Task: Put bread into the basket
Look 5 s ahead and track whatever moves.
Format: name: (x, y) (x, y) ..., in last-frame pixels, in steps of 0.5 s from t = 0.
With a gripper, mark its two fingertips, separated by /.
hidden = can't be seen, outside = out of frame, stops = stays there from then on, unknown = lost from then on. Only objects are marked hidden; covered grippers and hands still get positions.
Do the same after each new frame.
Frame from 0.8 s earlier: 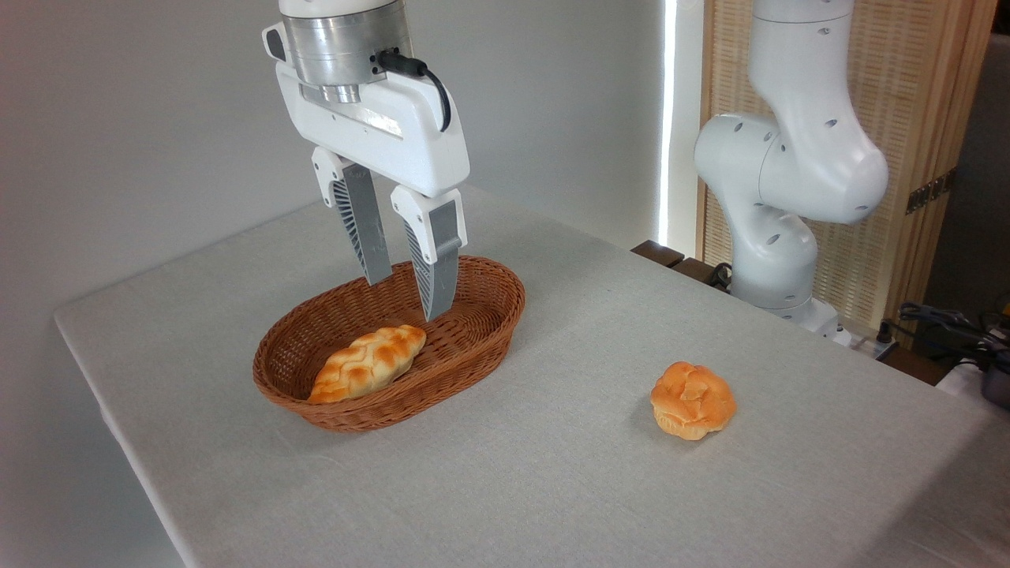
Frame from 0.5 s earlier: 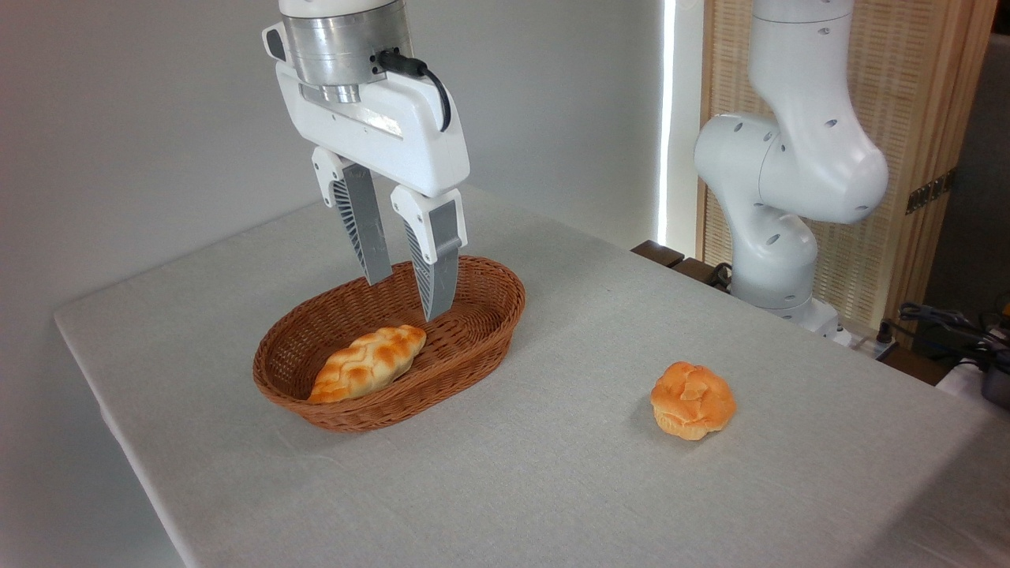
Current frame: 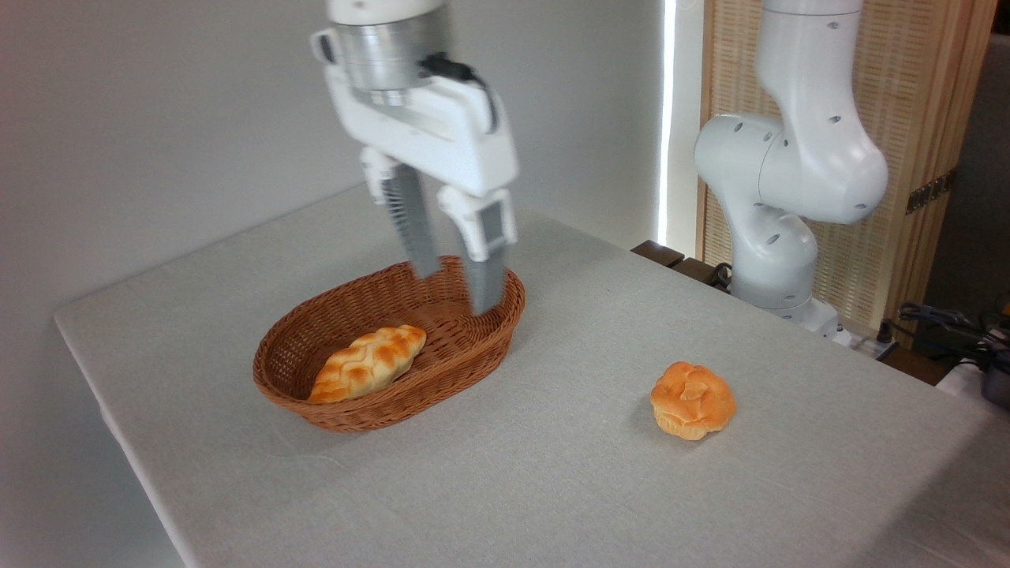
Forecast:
round orange bread bun: (691, 401) (691, 401) (693, 401) (696, 402) (698, 403) (665, 375) (581, 301) (525, 295) (469, 290) (438, 294) (435, 300)
white robot gripper with gray fingers: (428, 275)/(488, 311) (559, 323)/(607, 361) (617, 350)/(662, 388) (655, 371)/(700, 409) (682, 387)/(719, 420) (656, 362)/(679, 384) (576, 286)/(593, 300) (518, 282)/(535, 297) (460, 278)/(476, 293) (434, 275)/(458, 294) (397, 255)/(438, 286)

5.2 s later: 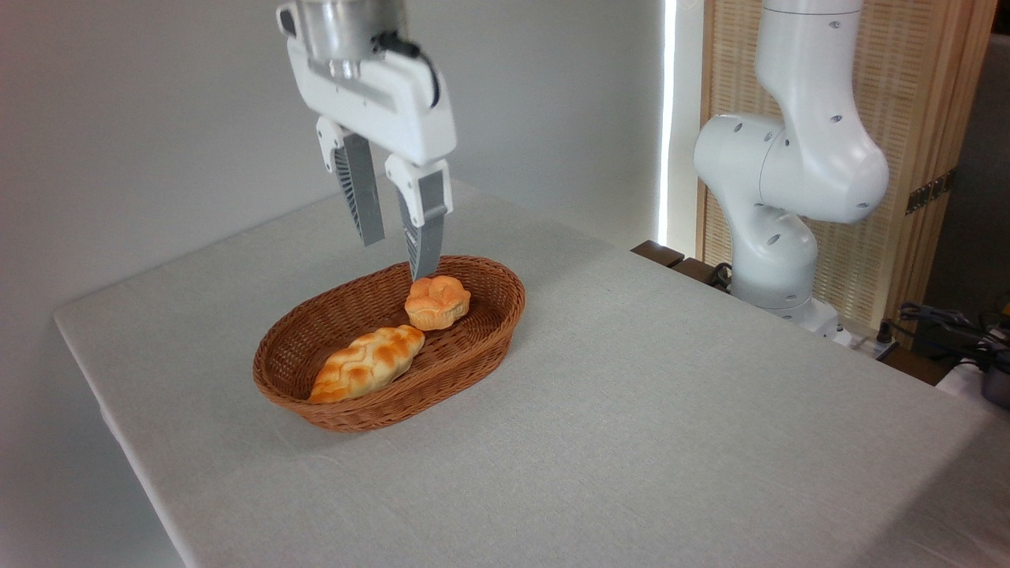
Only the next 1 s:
white robot gripper with gray fingers: (374, 241)/(423, 279) (404, 229)/(467, 273) (388, 234)/(446, 274)

